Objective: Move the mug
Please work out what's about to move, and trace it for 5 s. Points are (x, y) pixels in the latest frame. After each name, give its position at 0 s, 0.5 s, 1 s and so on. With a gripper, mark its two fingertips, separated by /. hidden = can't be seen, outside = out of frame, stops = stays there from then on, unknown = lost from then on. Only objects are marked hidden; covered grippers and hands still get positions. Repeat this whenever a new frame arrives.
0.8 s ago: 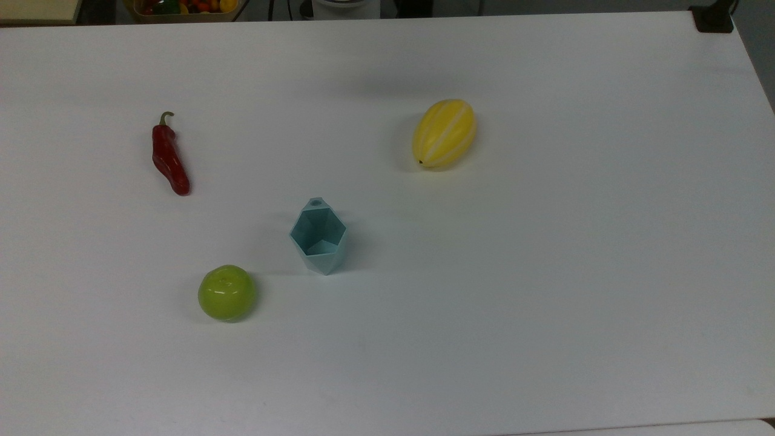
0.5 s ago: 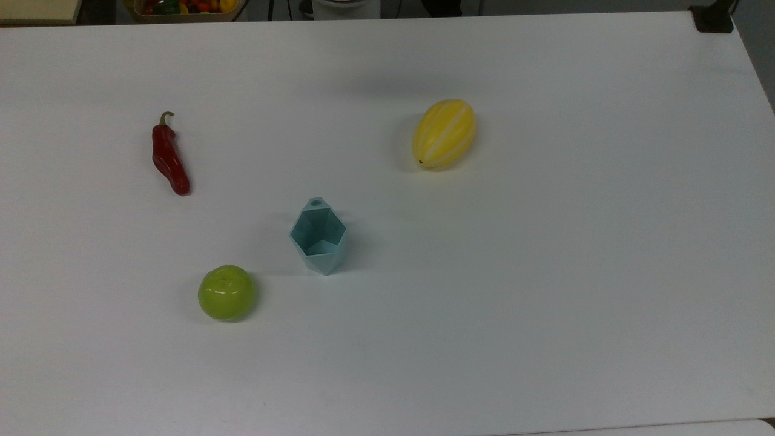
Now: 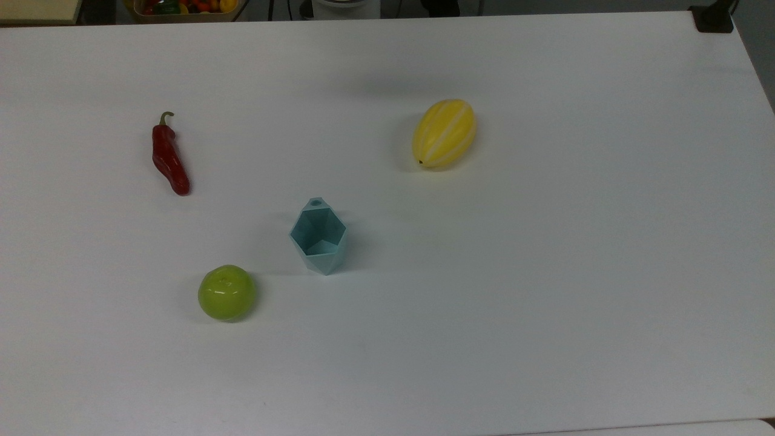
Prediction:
light blue faceted mug: (320, 237) (320, 237) (320, 237) (320, 237) (320, 237) (320, 237) (320, 237) (318, 241) (310, 228) (300, 168) (296, 97)
gripper: outside (265, 24)/(337, 21) (269, 120)/(335, 117) (277, 162)/(338, 159) (286, 181)/(345, 181) (298, 205)/(340, 205) (304, 217)/(338, 217) (312, 220)/(325, 220) (308, 218)/(321, 218) (297, 141)/(313, 142) (293, 66)/(308, 65)

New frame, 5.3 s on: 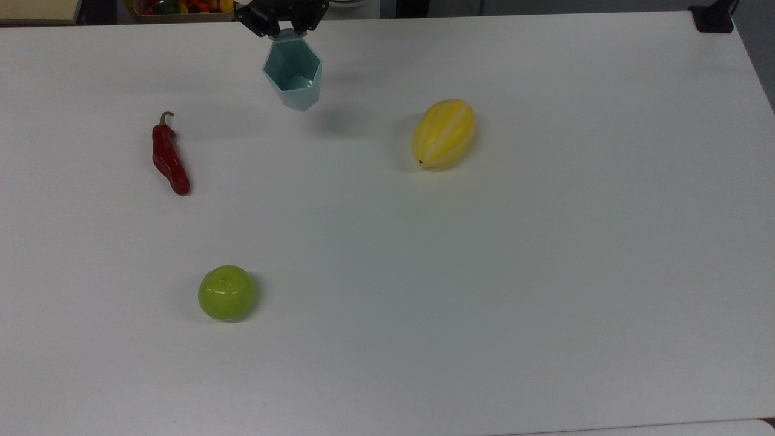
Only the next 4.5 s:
light blue faceted mug: (293, 71) (294, 88) (293, 100) (293, 105) stops
gripper: (284, 49)/(297, 47) (285, 66)/(297, 64) (285, 82)/(297, 80) (282, 83)/(303, 80) (268, 80)/(315, 75) (253, 45)/(308, 42) outside outside outside (275, 9)/(344, 3)

